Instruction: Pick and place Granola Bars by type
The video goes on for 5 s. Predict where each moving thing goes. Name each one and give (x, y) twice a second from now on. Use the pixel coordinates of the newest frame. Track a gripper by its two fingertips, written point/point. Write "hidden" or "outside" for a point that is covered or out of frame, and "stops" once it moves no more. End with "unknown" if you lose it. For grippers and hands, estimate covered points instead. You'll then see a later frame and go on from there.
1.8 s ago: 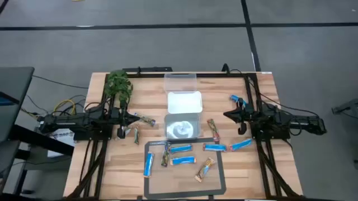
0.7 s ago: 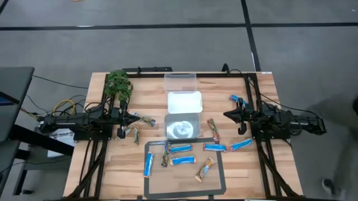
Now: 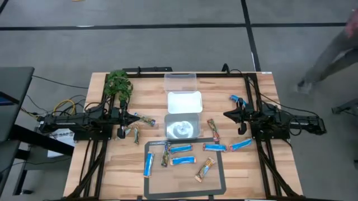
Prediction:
nut bar with dark blue ends: (145, 119) (145, 119) (145, 119) (145, 119) (145, 119) (145, 119) (145, 119) (147, 121) (153, 122) (161, 116) (173, 108)
robot's left gripper: (140, 118)/(140, 118) (140, 115)/(140, 115) (143, 119)/(143, 119) (149, 111)/(149, 112) (145, 114)/(144, 119) (145, 116)/(144, 121) (146, 119)/(144, 123) (146, 121)/(146, 122) (156, 122)/(156, 122) (163, 116)/(163, 116) (169, 102)/(169, 102)

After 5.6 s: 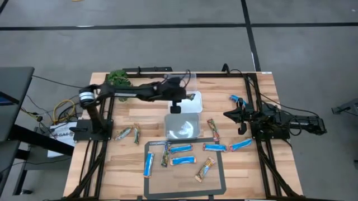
nut bar with green ends: (136, 134) (136, 134) (136, 134) (136, 134) hidden hidden hidden hidden hidden (151, 143) (166, 137)
nut bar with pale blue ends: (124, 133) (124, 133) (124, 133) (124, 133) hidden hidden hidden hidden (120, 138) stops
robot's left gripper: (185, 96)/(185, 96) (182, 95)/(182, 97) (184, 100)/(184, 104) (169, 117)/(167, 122) (143, 129)/(140, 132) (136, 131)/(133, 134) (139, 135)/(135, 137) (139, 139)/(135, 141) (141, 141)/(139, 143) (155, 145)/(154, 146) (168, 133)/(168, 135)

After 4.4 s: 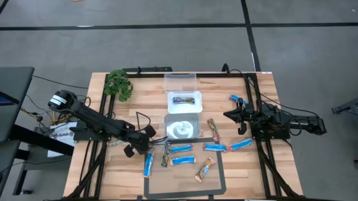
nut bar with green ends: (148, 144) (163, 138) (170, 130) (176, 126) (182, 123) (183, 126) stops
robot's left gripper: (150, 145)/(149, 146) (167, 135)/(167, 136) (171, 127)/(171, 128) (186, 121)/(186, 122) (185, 120)/(184, 121) (185, 118)/(184, 121) (180, 123)/(179, 127) (148, 127)/(148, 131) (125, 134)/(127, 137) (119, 136)/(121, 139) (121, 139)/(122, 143)

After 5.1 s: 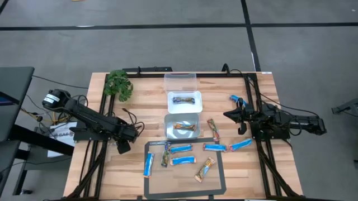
nut bar with pale blue ends: (119, 140) (122, 139) (139, 136) (153, 124) (168, 117) (181, 122) (182, 128) (182, 132) stops
robot's left gripper: (122, 138)/(123, 142) (126, 140)/(127, 141) (144, 137)/(144, 138) (158, 122)/(158, 123) (170, 116)/(170, 117) (183, 122)/(183, 123) (183, 123)/(183, 125) (183, 123)/(182, 127) (177, 131)/(176, 136) (157, 154)/(157, 158) (142, 160)/(144, 164)

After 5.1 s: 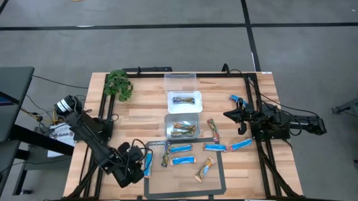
bright blue granola bar: (149, 165) (149, 165) (149, 165) (149, 165) (152, 166) (164, 164) (176, 141) (177, 134) (179, 127) stops
robot's left gripper: (141, 159)/(142, 163) (147, 159)/(150, 163) (147, 158)/(151, 163) (148, 163)/(153, 166) (152, 165)/(153, 166) (166, 168)/(167, 169) (179, 132)/(180, 133) (179, 117)/(179, 119) (180, 124)/(180, 125) (180, 123)/(179, 127) (179, 129)/(180, 135)

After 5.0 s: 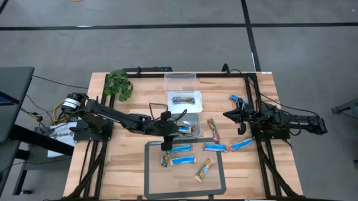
nut bar with dark wrapper: (166, 154) (166, 154) (166, 154) hidden hidden hidden hidden (169, 117) (176, 112) (181, 109) (185, 109)
robot's left gripper: (179, 129)/(180, 135) (167, 146)/(170, 151) (163, 147)/(166, 151) (165, 152)/(168, 156) (164, 151)/(166, 154) (165, 157)/(165, 157) (169, 146)/(169, 146) (170, 107)/(170, 107) (176, 103)/(176, 103) (180, 100)/(180, 100) (180, 98)/(179, 101)

